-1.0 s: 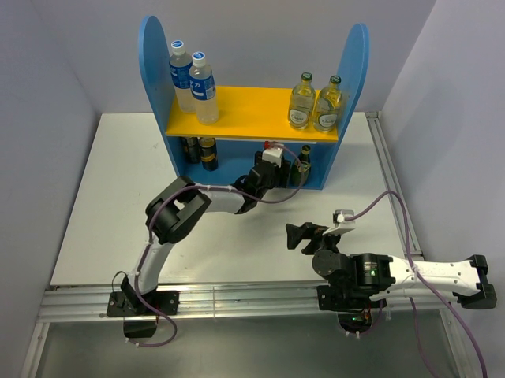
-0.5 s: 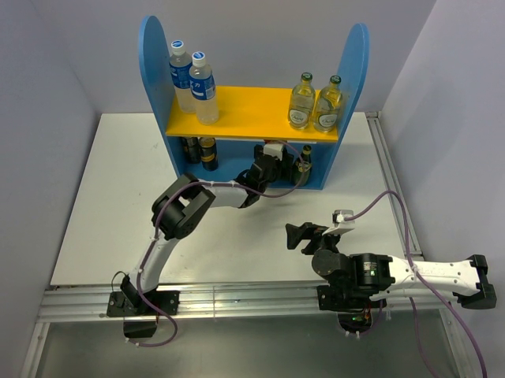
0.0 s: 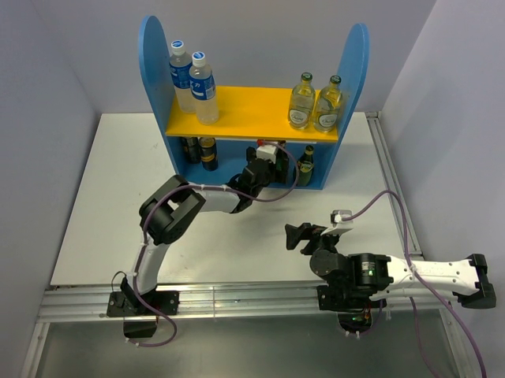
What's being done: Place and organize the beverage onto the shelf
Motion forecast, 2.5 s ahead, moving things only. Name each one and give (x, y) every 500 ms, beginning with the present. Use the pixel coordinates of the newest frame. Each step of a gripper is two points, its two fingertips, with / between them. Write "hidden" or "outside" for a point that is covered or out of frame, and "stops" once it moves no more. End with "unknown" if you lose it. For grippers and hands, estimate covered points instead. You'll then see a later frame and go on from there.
robot's left gripper: (265, 159)/(288, 166) (263, 166)/(286, 174) (248, 190)/(274, 198) (172, 160)/(205, 159) (169, 168)/(203, 169) (167, 170)/(202, 170)
robot's right gripper: (287, 225)/(312, 226) (286, 227)/(312, 226) (280, 218)/(308, 217) (317, 182)/(344, 182) (330, 182)/(357, 181) (330, 182)/(357, 181)

